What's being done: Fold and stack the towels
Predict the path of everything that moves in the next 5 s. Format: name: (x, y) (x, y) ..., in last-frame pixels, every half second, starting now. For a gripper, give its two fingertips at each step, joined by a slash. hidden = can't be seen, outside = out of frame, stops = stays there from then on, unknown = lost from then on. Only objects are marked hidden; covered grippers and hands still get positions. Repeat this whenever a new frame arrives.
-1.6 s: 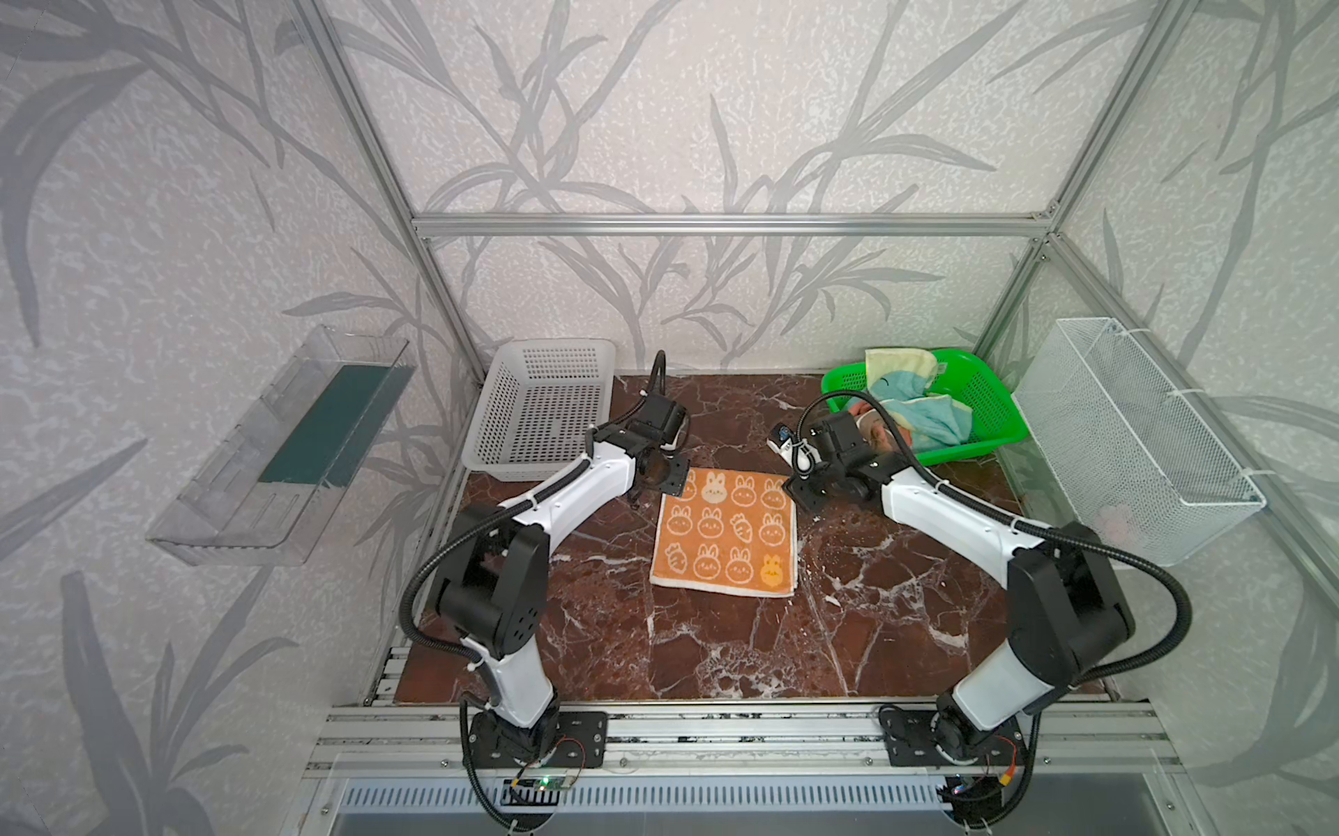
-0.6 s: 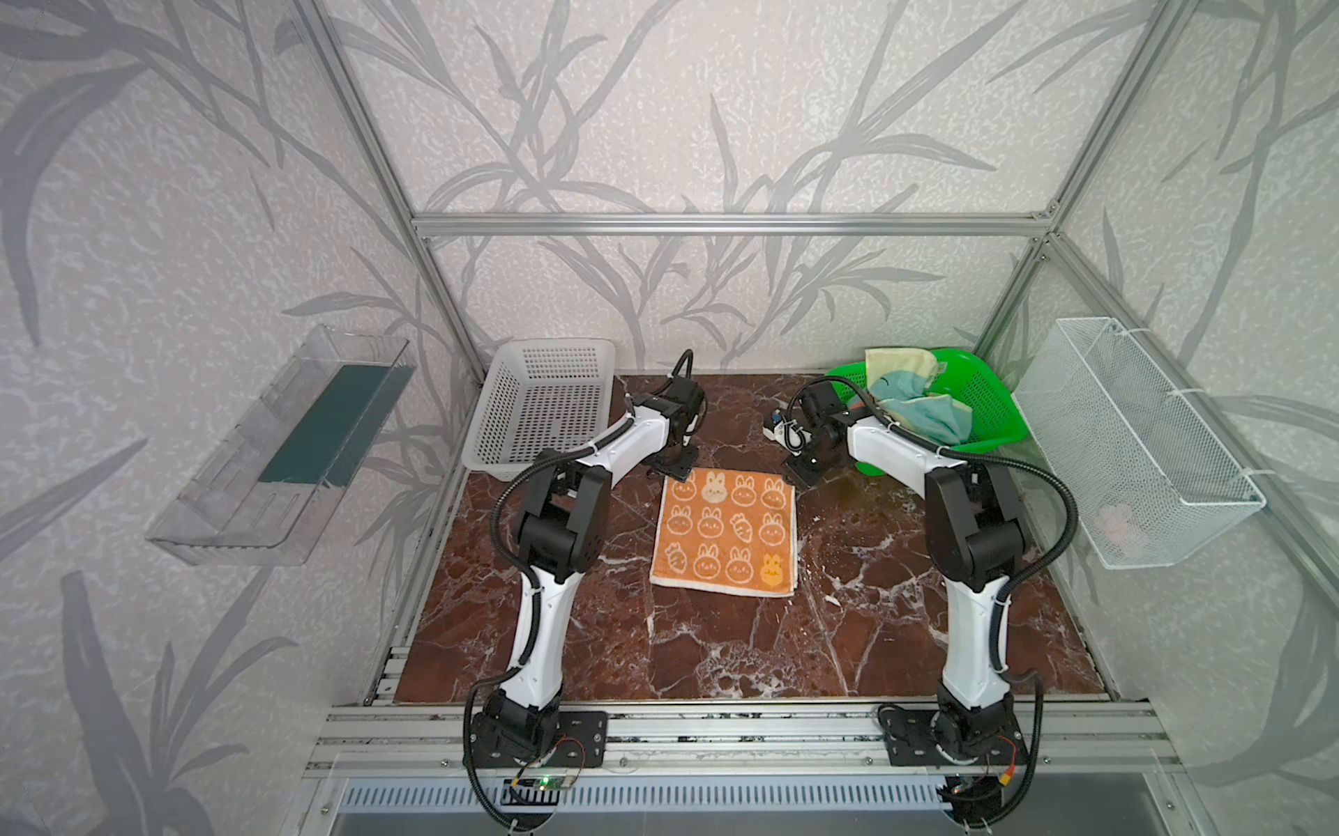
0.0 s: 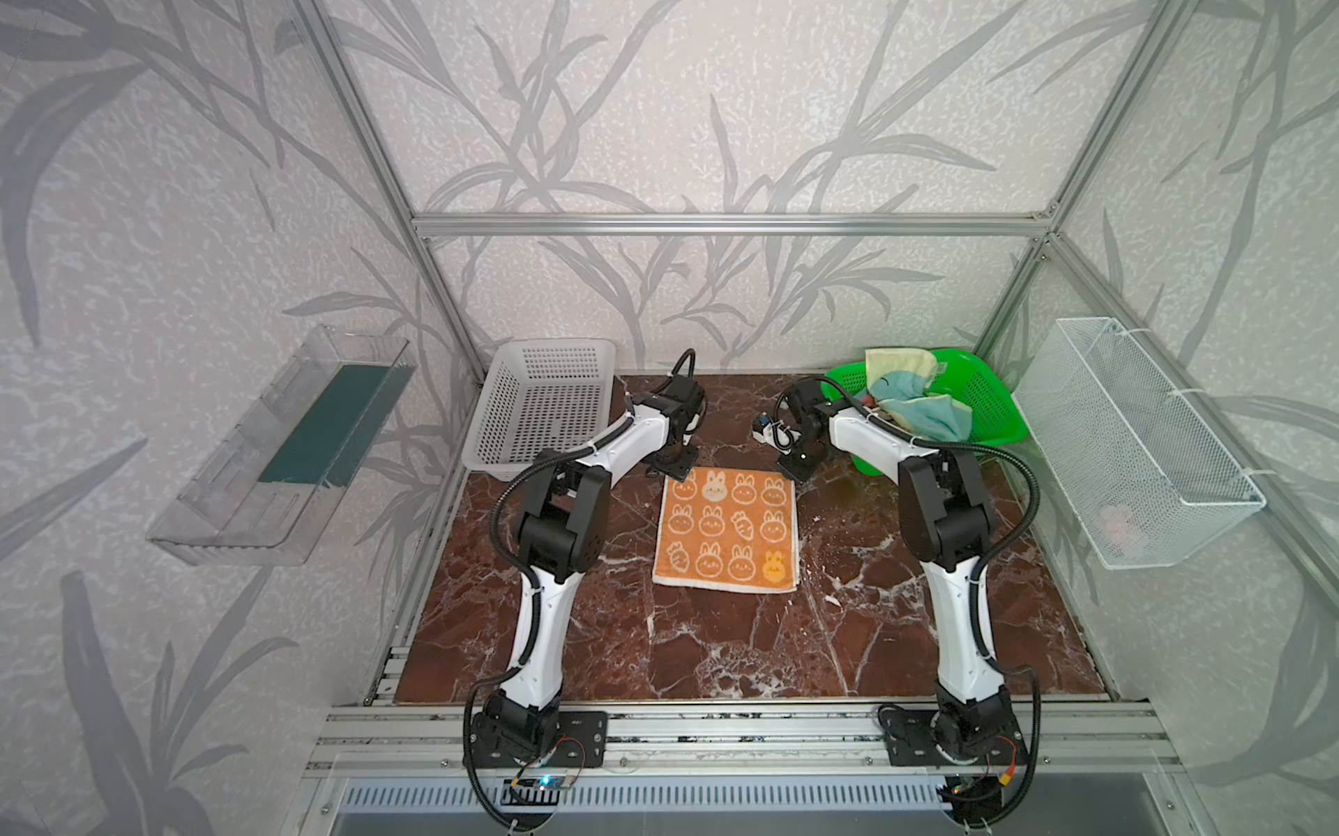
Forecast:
robot's left gripper: (656, 461)/(680, 473) (658, 448)/(688, 466) (659, 459)/(680, 473) (653, 463)/(669, 474) (653, 469)/(667, 477) (660, 458)/(676, 466) (659, 465)/(674, 471) (657, 474)/(671, 480) (664, 478)/(665, 479) (661, 474)/(662, 474) (657, 453)/(658, 454)

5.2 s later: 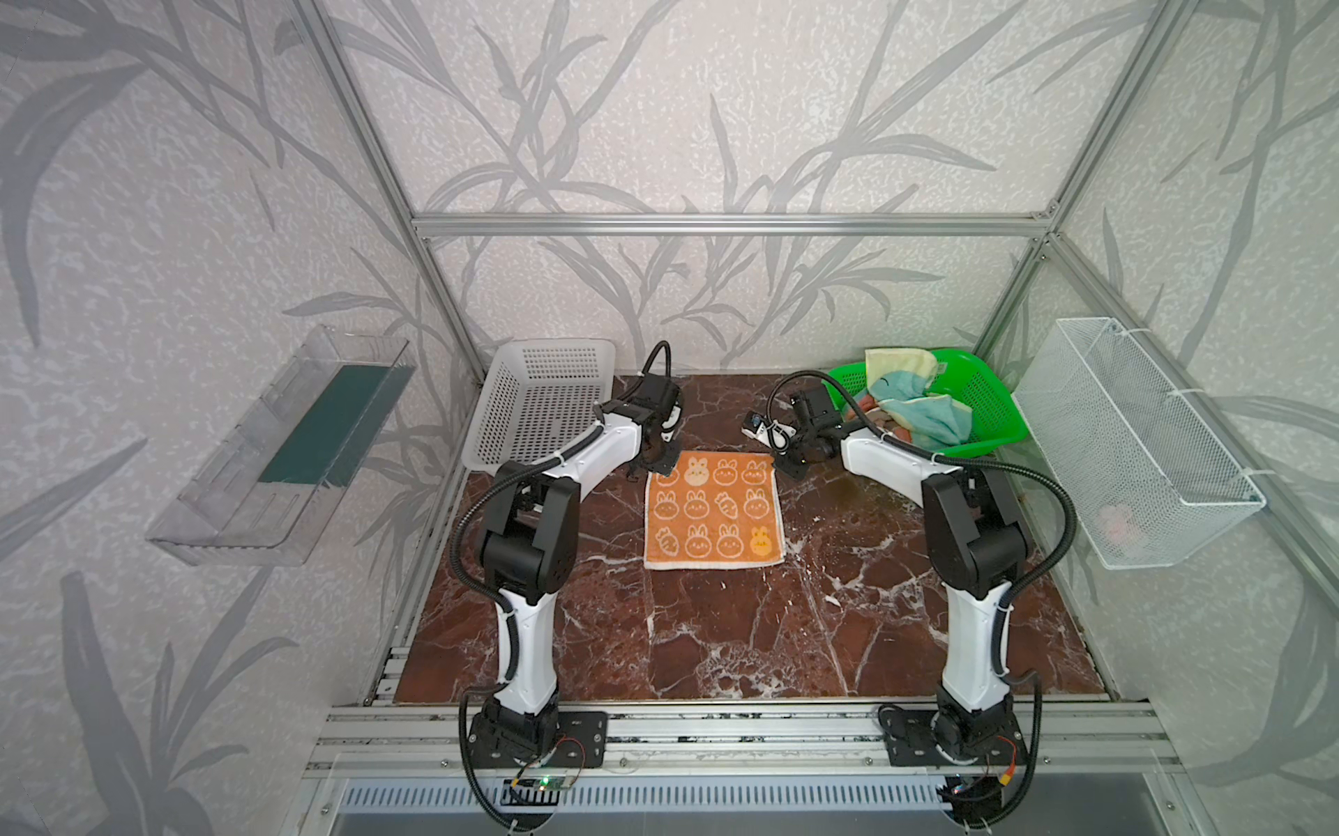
robot's right gripper: (775, 455)/(775, 454) (784, 452)/(785, 450) (775, 457)/(778, 452) (750, 456)/(758, 443) (741, 453)/(748, 441) (746, 460)/(747, 457) (772, 481)/(779, 471) (770, 458)/(779, 448) (769, 470)/(778, 459) (771, 476)/(779, 465) (773, 475)/(774, 473)

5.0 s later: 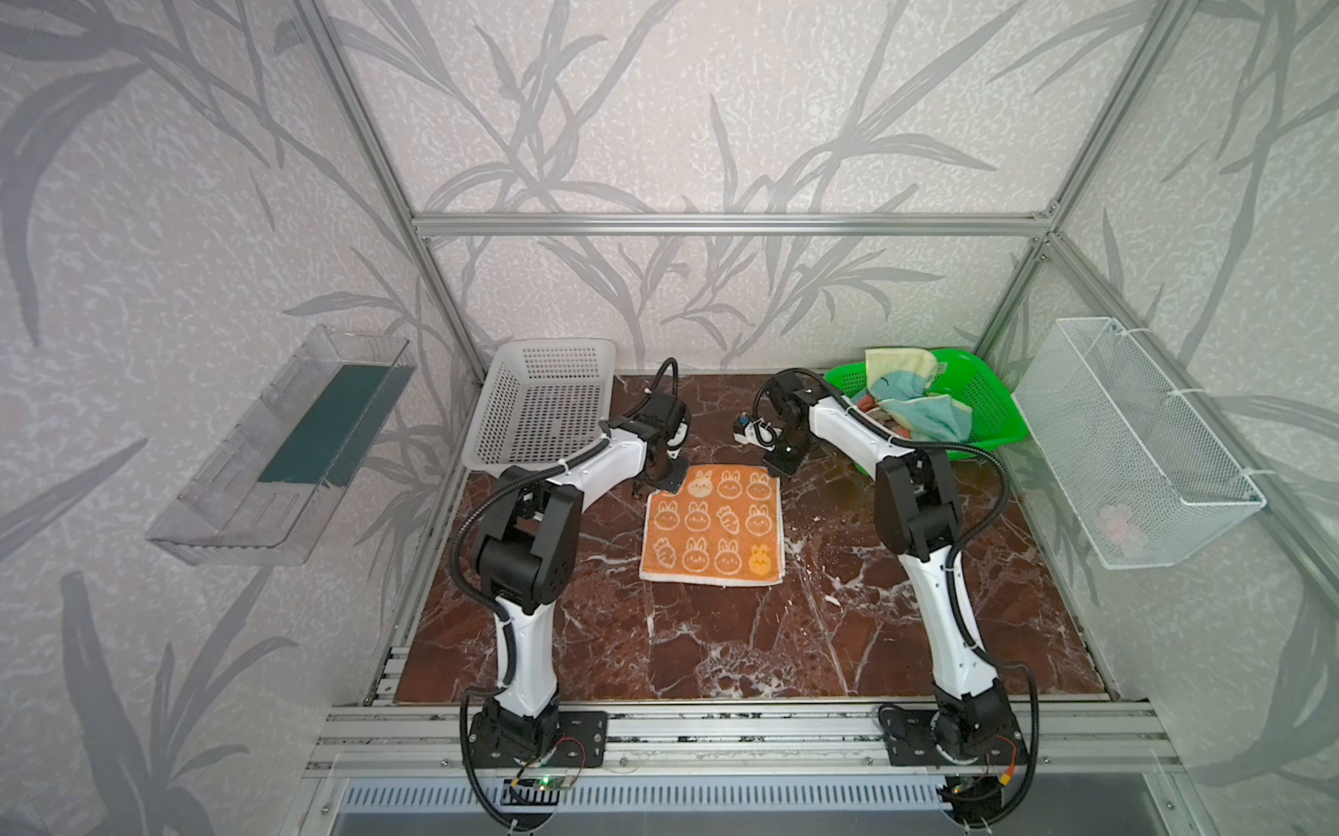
orange rabbit towel: (713, 525) (713, 522) (713, 524) (713, 527) (713, 531) (713, 540) (712, 549) stops
robot's left gripper: (666, 478)/(667, 479) (663, 469)/(663, 470) (659, 469)/(659, 470) (653, 470)/(654, 470) (651, 484)/(652, 485) (651, 503)/(652, 503) (648, 519)/(649, 519) (647, 535)/(647, 535) (647, 549)/(648, 550) stops
robot's right gripper: (773, 475)/(774, 473) (772, 473)/(772, 471) (776, 468)/(777, 466) (779, 474)/(780, 473) (781, 491)/(782, 489) (784, 516)/(785, 515) (784, 535)/(785, 533) (784, 558)/(785, 556) (784, 567)/(785, 565) (781, 576)/(782, 575) (780, 585)/(787, 580)

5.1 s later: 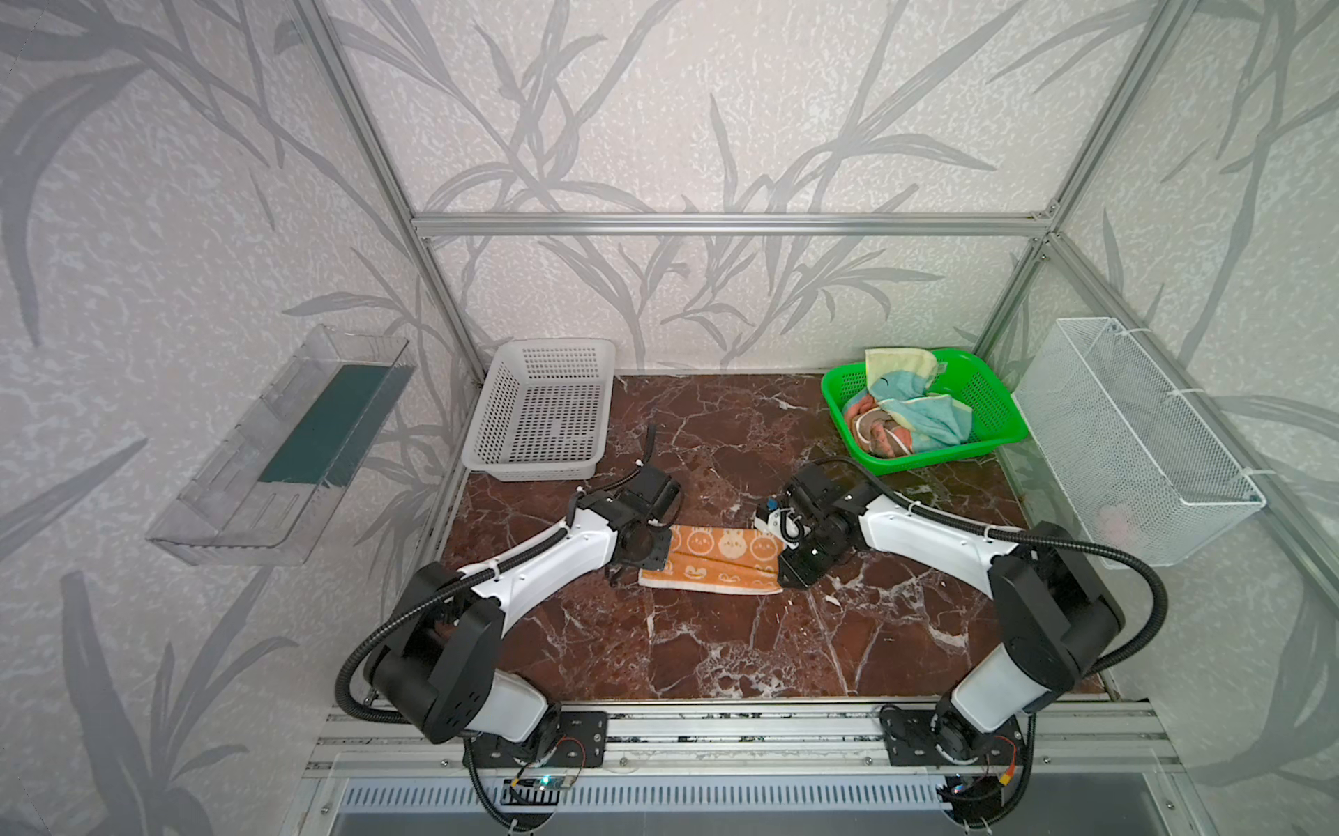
orange rabbit towel: (711, 558) (713, 562) (713, 562) (708, 556) (706, 553) (703, 552) (703, 552) (705, 552) (707, 554) (705, 533) (695, 502)
robot's left gripper: (637, 551)/(652, 554) (634, 548)/(656, 551) (627, 549)/(677, 553) (635, 561)/(676, 557) (651, 549)/(679, 544) (632, 542)/(671, 533) (642, 541)/(665, 536) (656, 543)/(667, 541) (663, 545)/(664, 545) (666, 506)/(667, 506) (665, 459)/(666, 459)
robot's right gripper: (780, 586)/(788, 579) (774, 577)/(782, 570) (750, 579)/(759, 573) (741, 572)/(750, 568) (741, 572)/(749, 568) (742, 572)/(750, 567) (741, 572)/(750, 567) (741, 572)/(749, 568) (741, 572)/(751, 566) (753, 531)/(784, 510) (774, 511)/(823, 486)

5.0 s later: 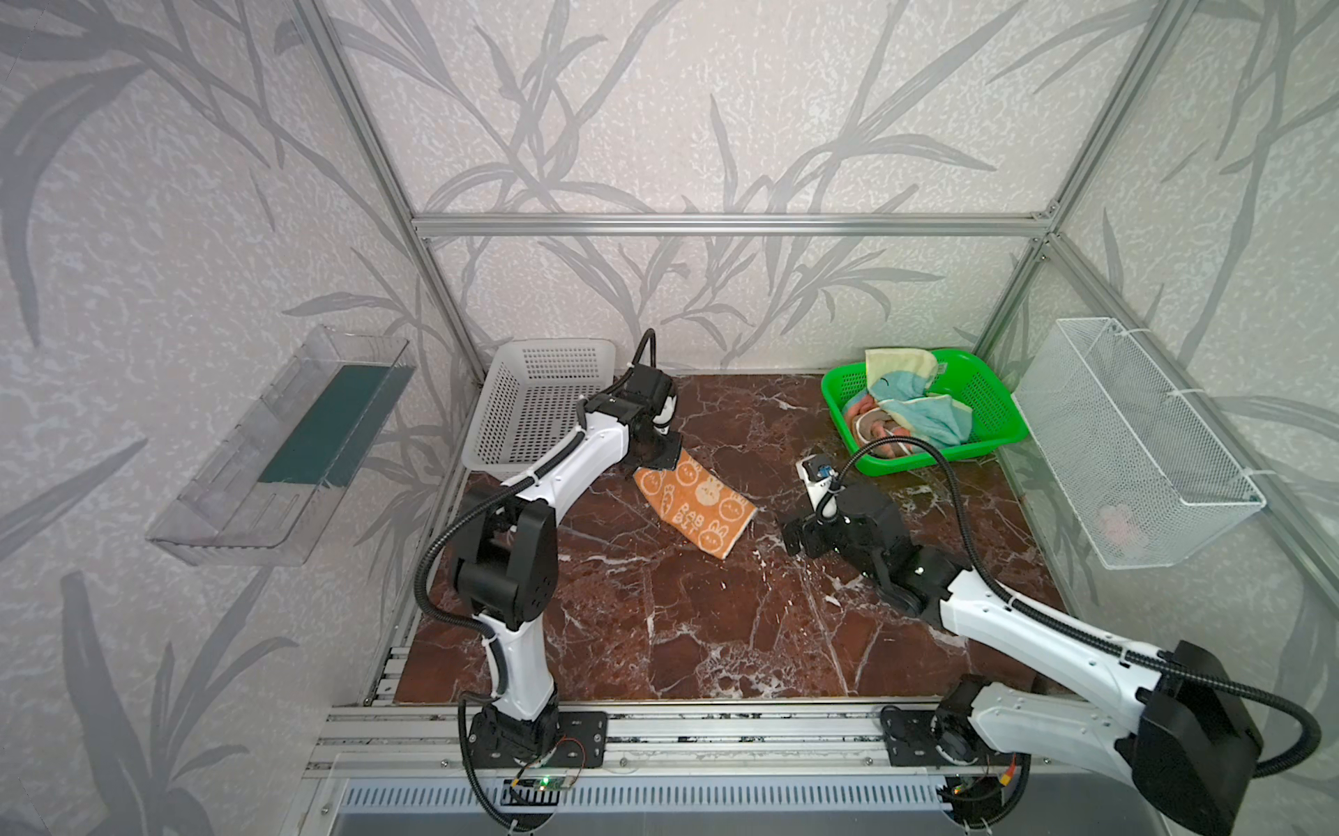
orange rabbit towel: (695, 502) (674, 472) (667, 488) (654, 522) (631, 512) (626, 506) (613, 507) (616, 502) (634, 491) (644, 475) (621, 451)
robot's left gripper: (665, 459)/(666, 460) (652, 425)/(653, 426) (644, 448)/(645, 448) (621, 481)/(622, 481) (598, 467)/(599, 467) (598, 454)/(599, 454) (571, 469)/(572, 470) (578, 462)/(579, 462) (602, 452)/(603, 452) (622, 428)/(622, 428) (599, 392)/(600, 392)
robot's right gripper: (774, 511)/(823, 486) (775, 523)/(822, 495) (764, 531)/(808, 502) (716, 495)/(758, 470) (716, 501)/(757, 476) (719, 508)/(760, 482) (720, 510)/(761, 483) (721, 512)/(762, 485) (724, 511)/(765, 483) (732, 515)/(774, 488) (734, 517)/(776, 489)

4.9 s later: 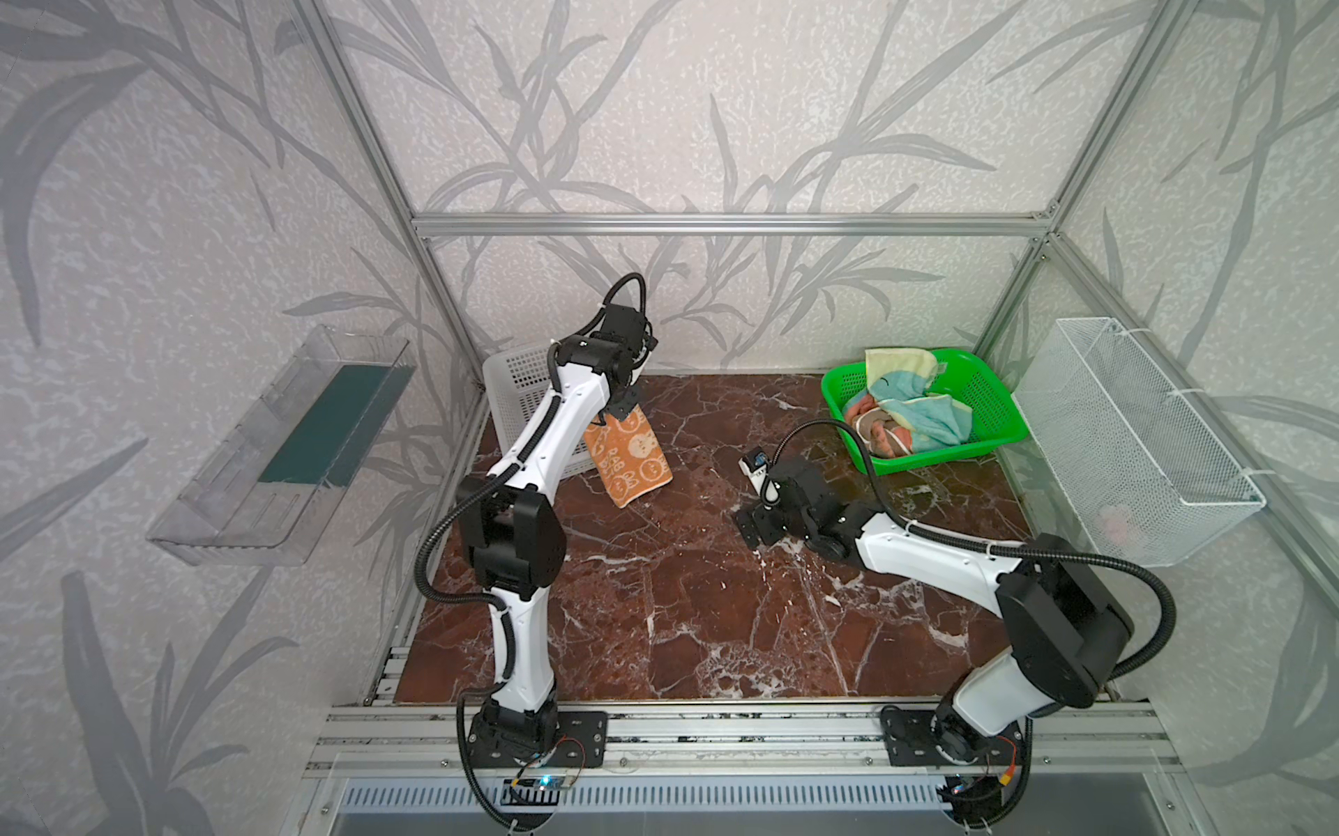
orange rabbit towel: (626, 454) (600, 439) (588, 433) (574, 426) stops
robot's left gripper: (606, 398)/(607, 399) (571, 374)/(572, 375) (547, 375)/(547, 376) (551, 379)/(551, 380) (559, 372)/(560, 373) (544, 355)/(569, 377) (534, 349)/(571, 374) (536, 344)/(576, 369) (556, 420)/(583, 444) (564, 432)/(587, 455) (574, 448)/(581, 456)

